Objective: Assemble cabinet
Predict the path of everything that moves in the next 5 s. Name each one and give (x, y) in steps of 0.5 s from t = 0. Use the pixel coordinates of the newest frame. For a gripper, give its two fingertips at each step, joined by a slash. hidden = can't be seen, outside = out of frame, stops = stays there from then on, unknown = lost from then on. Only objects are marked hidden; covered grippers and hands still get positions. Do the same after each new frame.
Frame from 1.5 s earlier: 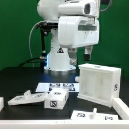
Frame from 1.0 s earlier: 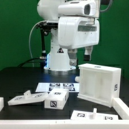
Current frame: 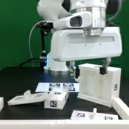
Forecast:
white cabinet door with handle: (94, 118) (94, 118) (94, 118) (94, 118) (94, 118) (92, 118) (85, 107) (76, 89) (62, 80) (52, 76) (44, 89)
white cabinet door with handle: (28, 98) (28, 98) (28, 98) (28, 98) (28, 98) (28, 98) (28, 98) (28, 98) (28, 98) (28, 98) (4, 100)
gripper: (76, 77)/(101, 74) (77, 78)/(101, 75) (73, 94)/(99, 90) (77, 105)/(104, 101) (80, 117)/(103, 113) (89, 116)/(96, 114) (83, 101)/(85, 101) (75, 86)/(77, 85) (56, 75)/(58, 75) (51, 73)/(53, 73) (44, 87)/(46, 87)

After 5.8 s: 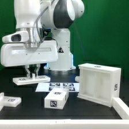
white cabinet door with handle: (31, 80) (32, 87) (31, 92) stops
gripper: (31, 77)/(32, 77) (32, 81)/(33, 81) (31, 89)/(33, 89) (27, 81)/(42, 80) (31, 74)/(52, 72) (33, 68)/(58, 65) (43, 66)/(68, 64) (55, 65)/(81, 64) (63, 69)/(86, 68) (68, 67)/(90, 68) (69, 71)/(88, 74)

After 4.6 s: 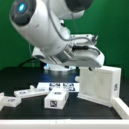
white cabinet body: (99, 84) (99, 84) (99, 84) (99, 84) (99, 84) (99, 84) (98, 83) (93, 71) (89, 71) (88, 71) (81, 78)
gripper: (70, 68)/(90, 71) (69, 71)/(88, 74) (67, 73)/(84, 76) (69, 74)/(85, 78) (74, 73)/(91, 77) (78, 74)/(86, 76) (82, 75)/(82, 75) (77, 61)/(78, 61) (75, 59)/(75, 59) (78, 58)/(78, 58) (76, 62)/(76, 62)

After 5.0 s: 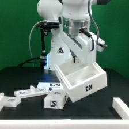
white cabinet body: (81, 78) (85, 80) (91, 90) (95, 95) (99, 100) (102, 105) (105, 106) (103, 108) stops
gripper: (76, 62)/(76, 62) (82, 65)/(82, 65) (87, 72)/(88, 73) (93, 81)/(94, 81) (97, 86)/(98, 87) (100, 93)/(101, 94) (104, 94)/(104, 95) (102, 90)/(107, 98) (97, 76)/(108, 89) (93, 77)/(108, 90) (93, 80)/(115, 91)

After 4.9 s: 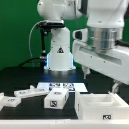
gripper: (92, 80)/(114, 91) (100, 81)/(117, 93) (98, 82)/(117, 92) (82, 80)/(107, 85) (72, 79)/(100, 79) (64, 78)/(92, 77) (42, 78)/(66, 76) (32, 81)/(55, 78) (21, 84)/(44, 81) (15, 87)/(36, 86) (16, 90)/(38, 89)

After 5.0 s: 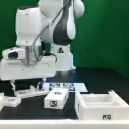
white cabinet door with handle: (32, 93) (32, 93) (40, 87) (49, 82) (58, 77) (68, 79) (79, 80) (88, 82) (91, 83) (94, 83) (95, 84)
gripper: (16, 90)/(38, 89) (20, 90)/(35, 89) (27, 90)/(28, 90) (44, 75)/(46, 75) (52, 75)/(54, 75) (68, 74)/(69, 74) (82, 77)/(83, 77) (85, 78)/(86, 78) (91, 79)/(92, 79) (96, 79)/(96, 78) (95, 80)/(94, 80)

